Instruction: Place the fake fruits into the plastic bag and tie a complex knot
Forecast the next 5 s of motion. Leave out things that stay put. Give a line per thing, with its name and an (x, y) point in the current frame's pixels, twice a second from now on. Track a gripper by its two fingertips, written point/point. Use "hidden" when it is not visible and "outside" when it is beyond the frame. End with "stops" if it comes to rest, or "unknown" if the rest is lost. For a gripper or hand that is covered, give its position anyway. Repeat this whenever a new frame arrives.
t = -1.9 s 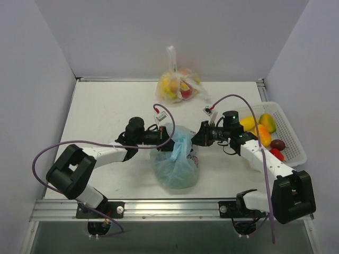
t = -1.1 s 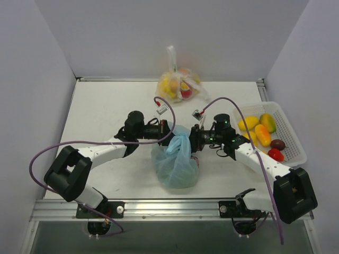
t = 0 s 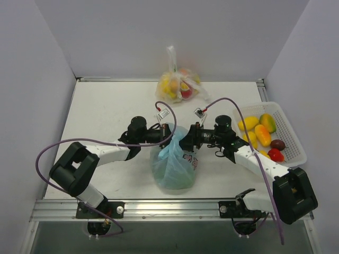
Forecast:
light blue plastic bag with fruit: (174, 161) (175, 161) (175, 161) (176, 162) (176, 164) (177, 165) (179, 166) (178, 168) stops
robot's left gripper: (185, 147)/(185, 147) (188, 145)/(188, 145) (186, 141)/(186, 141) (190, 145)/(190, 145) (188, 154)/(188, 154) (189, 153)/(189, 153) (190, 152)/(190, 152) (194, 159)/(194, 159) (196, 158)/(196, 158) (192, 164)/(192, 164) (192, 163)/(192, 163)
robot's right gripper: (174, 146)/(179, 142) (172, 145)/(177, 143) (182, 154)/(186, 150) (175, 153)/(178, 149) (173, 150)/(177, 146) (175, 149)/(179, 144) (191, 160)/(196, 152) (182, 159)/(185, 154) (178, 153)/(182, 151) (180, 158)/(186, 152) (196, 162)/(198, 159)

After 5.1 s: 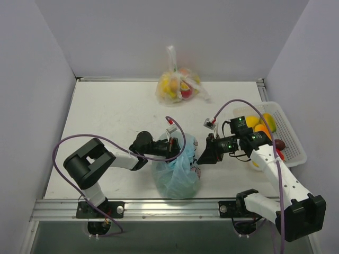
robot's left gripper: (192, 163)/(192, 163) (193, 164)/(193, 164) (193, 165)/(193, 165) (193, 165)/(193, 165) (194, 165)/(194, 165) (194, 165)/(194, 165) (194, 167)/(194, 167) (178, 152)/(178, 156) (165, 161)/(164, 170) (171, 166)/(171, 175) (174, 167)/(174, 167)
robot's right gripper: (197, 162)/(198, 160) (190, 156)/(191, 155) (187, 155)/(189, 153) (193, 164)/(194, 161) (189, 162)/(191, 160) (190, 159)/(191, 157) (190, 159)/(190, 159) stops

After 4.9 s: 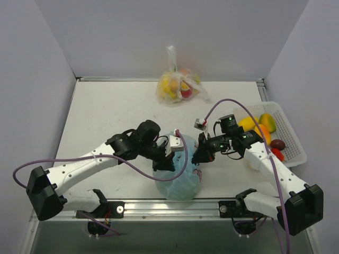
light blue plastic bag with fruit: (177, 170) (176, 166) (176, 166) (177, 166) (176, 166) (177, 165) (179, 159) (178, 152) (178, 154) (177, 154) (168, 150)
robot's left gripper: (175, 169)/(175, 169) (157, 155)/(157, 155) (144, 154)/(144, 154) (146, 153)/(150, 162) (151, 152)/(153, 164) (149, 153)/(149, 153) (144, 145)/(144, 145) (137, 137)/(137, 137) (137, 142)/(137, 142) (144, 124)/(144, 124) (159, 134)/(159, 134)
robot's right gripper: (190, 162)/(190, 161) (197, 160)/(197, 159) (204, 161)/(205, 160) (206, 175)/(209, 162) (202, 177)/(204, 167) (206, 167)/(206, 166) (209, 157)/(210, 155) (218, 147)/(219, 146) (223, 152)/(223, 152) (211, 137)/(212, 136) (184, 131)/(184, 130)

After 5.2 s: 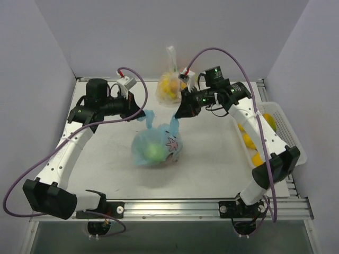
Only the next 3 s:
light blue plastic bag with fruit: (157, 145) (168, 106) (167, 121) (178, 138) (175, 149) stops
robot's left gripper: (146, 113)/(146, 113) (139, 88)/(139, 88) (145, 103)/(145, 103) (155, 119)/(155, 119) (136, 109)/(147, 115) (100, 116)/(114, 116) (94, 141)/(110, 145)
robot's right gripper: (175, 116)/(176, 115) (171, 80)/(172, 79) (187, 110)/(189, 109) (193, 116)/(194, 116) (201, 118)/(216, 111) (231, 127)/(249, 127) (229, 153)/(247, 152)

